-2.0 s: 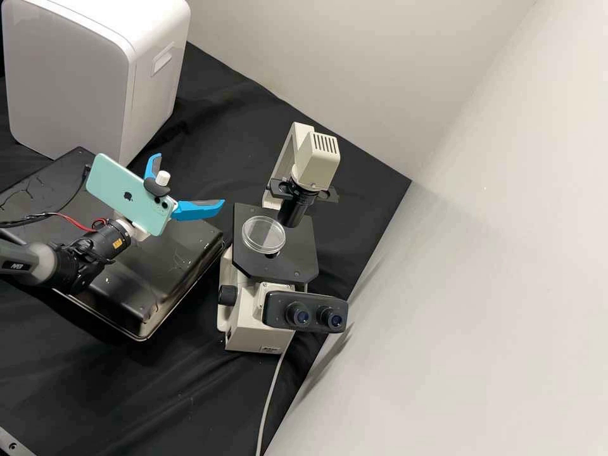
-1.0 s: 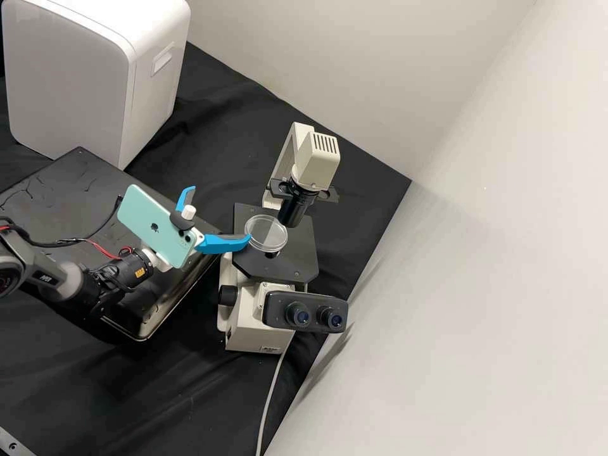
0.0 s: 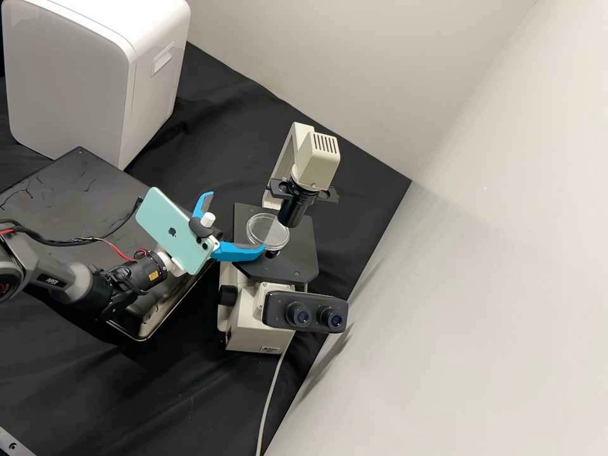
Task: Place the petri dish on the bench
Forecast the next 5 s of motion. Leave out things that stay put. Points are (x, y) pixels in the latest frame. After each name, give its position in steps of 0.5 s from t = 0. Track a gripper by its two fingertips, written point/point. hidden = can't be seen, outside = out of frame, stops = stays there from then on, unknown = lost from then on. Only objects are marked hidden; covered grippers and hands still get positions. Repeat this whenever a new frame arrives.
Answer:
blue gripper: (213, 193)/(265, 245) (221, 195)/(273, 248) (229, 198)/(280, 252) (235, 198)/(286, 252) (242, 199)/(292, 253) (248, 199)/(297, 254) (254, 200)/(302, 256) (257, 200)/(304, 255) (255, 198)/(303, 252) (256, 196)/(302, 249) (258, 197)/(302, 245)

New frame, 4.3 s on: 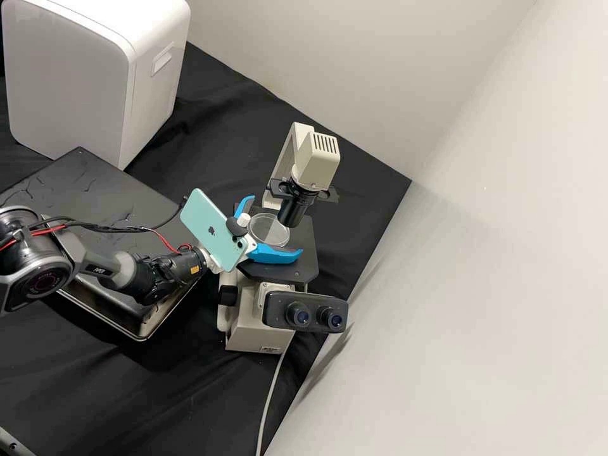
clear petri dish: (269, 232) (269, 231) (269, 230) (269, 229) (269, 229) (265, 230) (257, 233) (246, 232) (235, 218) (215, 201) (193, 188)
blue gripper: (255, 196)/(302, 250) (257, 196)/(302, 247) (260, 197)/(301, 243) (262, 198)/(301, 240) (265, 199)/(300, 238) (261, 200)/(296, 239) (254, 203)/(288, 246) (243, 201)/(278, 246) (230, 186)/(268, 230) (208, 169)/(251, 211) (182, 156)/(229, 196)

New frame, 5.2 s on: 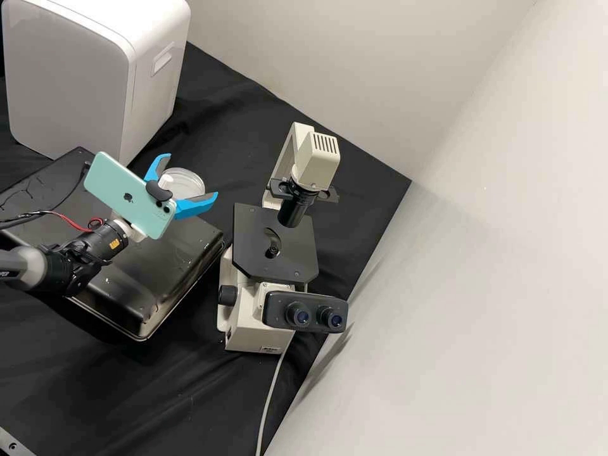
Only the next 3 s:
clear petri dish: (181, 186) (172, 188) (176, 207) (168, 209) (162, 210) stops
blue gripper: (170, 154)/(218, 193) (161, 157)/(209, 193) (165, 176)/(210, 213) (156, 179)/(201, 213) (149, 180)/(195, 214) (146, 179)/(198, 216) (142, 176)/(200, 220)

